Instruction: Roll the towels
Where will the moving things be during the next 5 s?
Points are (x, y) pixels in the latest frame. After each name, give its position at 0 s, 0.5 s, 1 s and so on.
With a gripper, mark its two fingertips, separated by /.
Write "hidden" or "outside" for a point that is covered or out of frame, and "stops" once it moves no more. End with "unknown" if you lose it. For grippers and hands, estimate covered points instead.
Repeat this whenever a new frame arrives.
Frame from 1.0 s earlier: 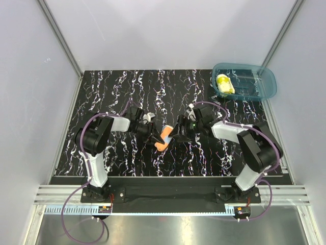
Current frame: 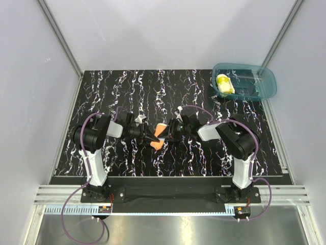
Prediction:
orange rolled towel: (159, 136) (156, 135) (188, 99) (227, 86) (246, 87) (238, 86) (228, 84) (231, 84) (233, 83) stops
yellow rolled towel: (225, 84) (225, 84) hidden (225, 84) (225, 84) (222, 83) (219, 81) stops
robot's left gripper: (159, 143)/(160, 141) (152, 142)/(157, 135) (136, 104)/(143, 101) (126, 87)/(130, 88) (139, 83)/(143, 79) (141, 79)/(143, 74) (141, 77)/(142, 71) (141, 79)/(142, 73) (139, 83)/(143, 76) (124, 95)/(136, 91) (99, 118)/(117, 115)
robot's right gripper: (159, 137)/(161, 139) (157, 136)/(159, 137) (189, 100)/(191, 100) (230, 79)/(232, 79) (252, 83)/(255, 84) (239, 89)/(241, 88) (226, 84)/(231, 83) (228, 83)/(238, 81) (230, 72)/(244, 71) (223, 71)/(241, 73) (212, 92)/(228, 94)

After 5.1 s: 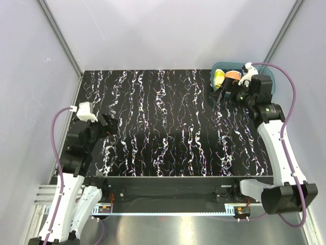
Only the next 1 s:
robot's right gripper: (211, 95)/(227, 98) (208, 103)/(221, 106) (209, 105)/(223, 110)

